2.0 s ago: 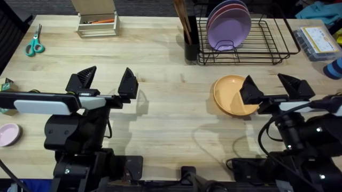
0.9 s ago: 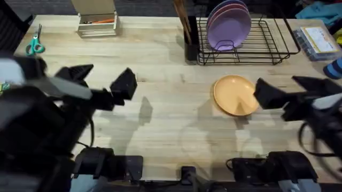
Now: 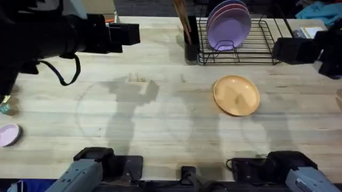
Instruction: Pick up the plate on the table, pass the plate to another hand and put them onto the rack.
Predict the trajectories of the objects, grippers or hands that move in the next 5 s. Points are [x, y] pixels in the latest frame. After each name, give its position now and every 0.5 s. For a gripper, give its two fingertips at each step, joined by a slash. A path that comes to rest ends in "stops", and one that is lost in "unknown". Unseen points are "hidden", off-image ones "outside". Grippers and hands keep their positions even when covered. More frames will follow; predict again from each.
robot's left gripper: [99, 31]/[131, 32] [100, 34]/[131, 35] [121, 46]/[150, 48] [162, 58]/[189, 62] [190, 67]/[217, 68] [201, 83]/[227, 87] [205, 82]/[231, 86] [202, 87]/[226, 90] [204, 87]/[227, 92] [204, 88]/[224, 92] [210, 89]/[220, 91]
robot's right gripper: [278, 41]/[317, 40] [277, 47]/[314, 45] [286, 45]/[326, 47] [290, 45]/[330, 48] [290, 45]/[330, 48] [289, 47]/[329, 50] [288, 52]/[326, 54] stops

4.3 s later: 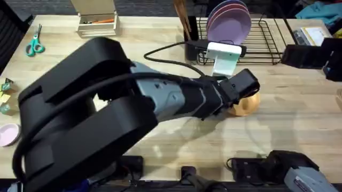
orange plate: [237, 95] [237, 94] [236, 94] [236, 93] [217, 85] [203, 65] [185, 46] [163, 46] [158, 45] stops
robot's left gripper: [204, 88]/[224, 92] [208, 89]/[221, 92] [216, 89]/[216, 89] [217, 85]/[217, 85] [205, 68]/[205, 68] [187, 46]/[187, 46] [159, 27]/[159, 27] [132, 26]/[132, 26] stops
robot's right gripper: [288, 50]/[327, 53] [288, 50]/[327, 53] [288, 50]/[327, 53] [288, 50]/[327, 53] [290, 47]/[329, 49] [290, 47]/[329, 49] [290, 47]/[329, 49] [289, 47]/[327, 49] [273, 29]/[298, 33] [258, 18]/[264, 41] [243, 24]/[250, 46]

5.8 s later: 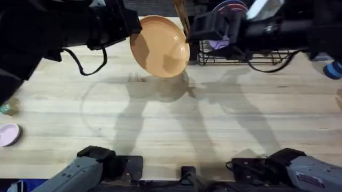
orange plate: [160, 46] [160, 46] [160, 46] [159, 46] [157, 48] [156, 52] [160, 54] [179, 45] [219, 14] [249, 0] [261, 0]
robot's left gripper: [134, 27]/[134, 27] [134, 27]/[134, 27] [134, 27]/[134, 27] [134, 27]/[134, 27] [132, 27]/[132, 27] [120, 33]/[147, 21] [117, 32]/[145, 19] [78, 23]/[105, 3] [73, 24]/[100, 3] stops
robot's right gripper: [189, 36]/[208, 49] [176, 45]/[196, 56] [175, 41]/[195, 55] [177, 47]/[190, 56] [184, 52]/[185, 52] [185, 52]/[185, 52] [187, 50]/[187, 50] [205, 37]/[205, 37] outside outside outside

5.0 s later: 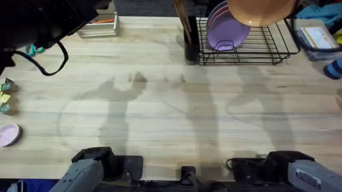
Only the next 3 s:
orange plate: [261, 0] [250, 4] [237, 18] [233, 26] [231, 35] stops
robot's right gripper: outside outside outside [232, 5]/[232, 5] [227, 20]/[227, 20] [228, 38]/[228, 10] [227, 40]/[228, 12]

